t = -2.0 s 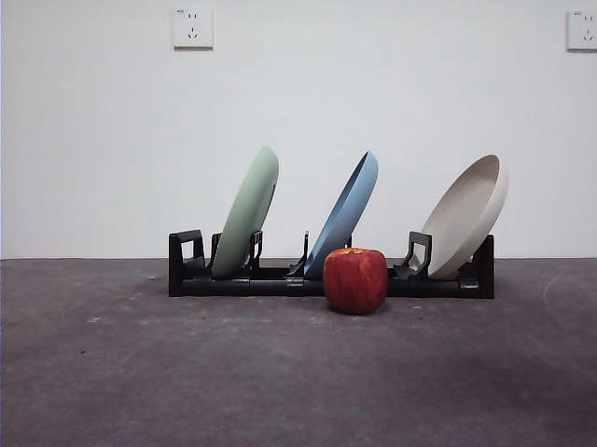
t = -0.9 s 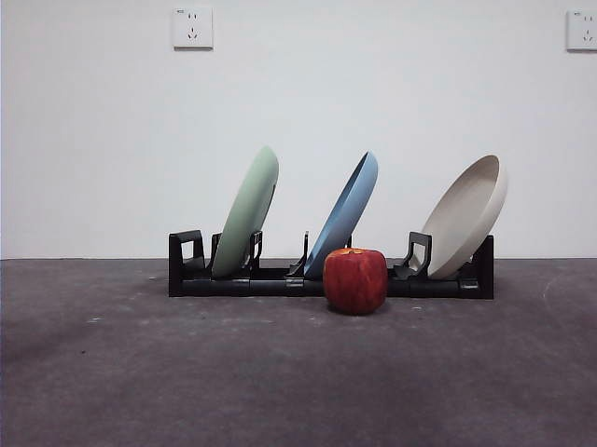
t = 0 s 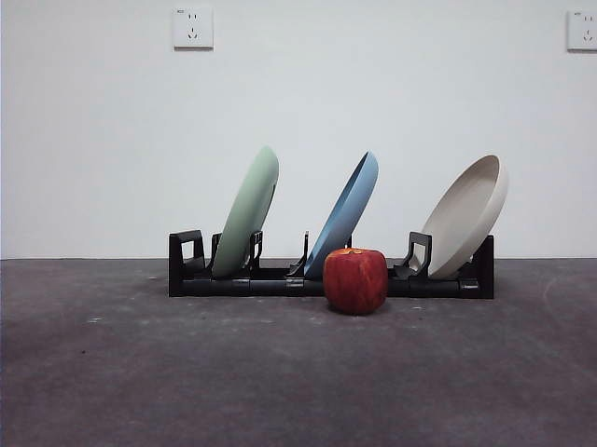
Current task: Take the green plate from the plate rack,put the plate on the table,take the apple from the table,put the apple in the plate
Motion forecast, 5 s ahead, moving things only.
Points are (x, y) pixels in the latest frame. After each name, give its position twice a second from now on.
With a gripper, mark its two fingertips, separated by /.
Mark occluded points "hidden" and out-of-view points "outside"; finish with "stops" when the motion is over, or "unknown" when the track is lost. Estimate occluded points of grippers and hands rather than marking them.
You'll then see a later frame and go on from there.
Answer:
green plate: (245, 211) (245, 211) (245, 211) (245, 211) (245, 211) (245, 211) (245, 211) (248, 206) (254, 169) (225, 106) (168, 33)
left gripper: outside outside outside (181, 67)/(231, 28) (228, 136)/(279, 114) (238, 190)/(290, 172) (256, 180)/(281, 177) (261, 170)/(272, 173) (263, 126)/(272, 129) (239, 56)/(248, 60) outside

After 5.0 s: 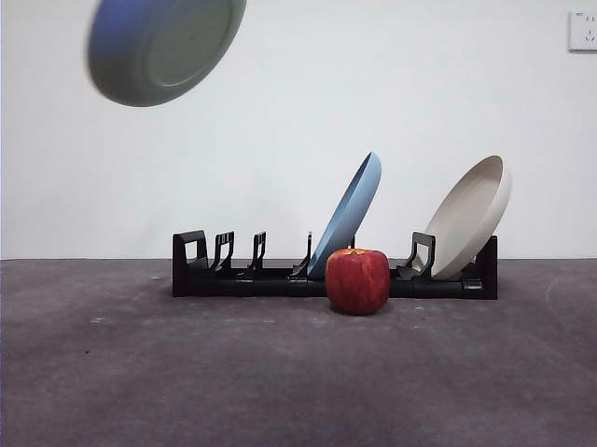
green plate: (168, 33) (175, 76) (204, 200) (241, 306) (250, 332) (251, 342) stops
left gripper: outside outside (233, 207)/(239, 218) (258, 312)/(266, 328) (261, 342)/(285, 369) (265, 382)/(289, 410) (283, 202)/(329, 212) outside outside outside outside
right gripper: outside outside outside outside outside outside outside (448, 48)/(521, 115) (381, 131)/(457, 170) (318, 235)/(395, 243) (312, 272)/(386, 271)

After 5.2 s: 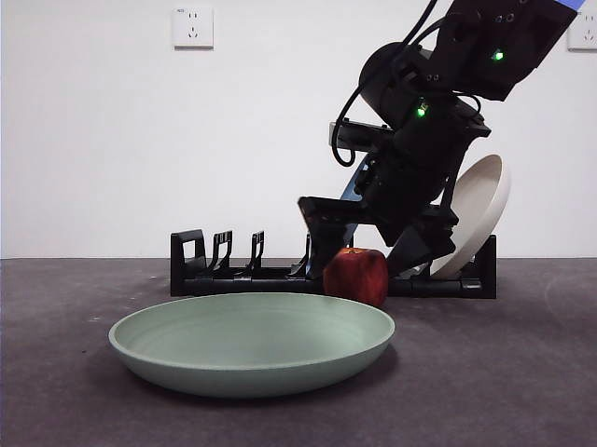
red apple: (355, 280) (350, 245) (313, 222) (260, 298) (253, 308) stops
right gripper: (312, 277)/(384, 275) (320, 237)/(380, 239) (278, 212)/(349, 213) (220, 291)/(300, 280) (209, 289)/(303, 285) (325, 180)/(401, 189) (524, 7)/(557, 29) outside outside outside outside

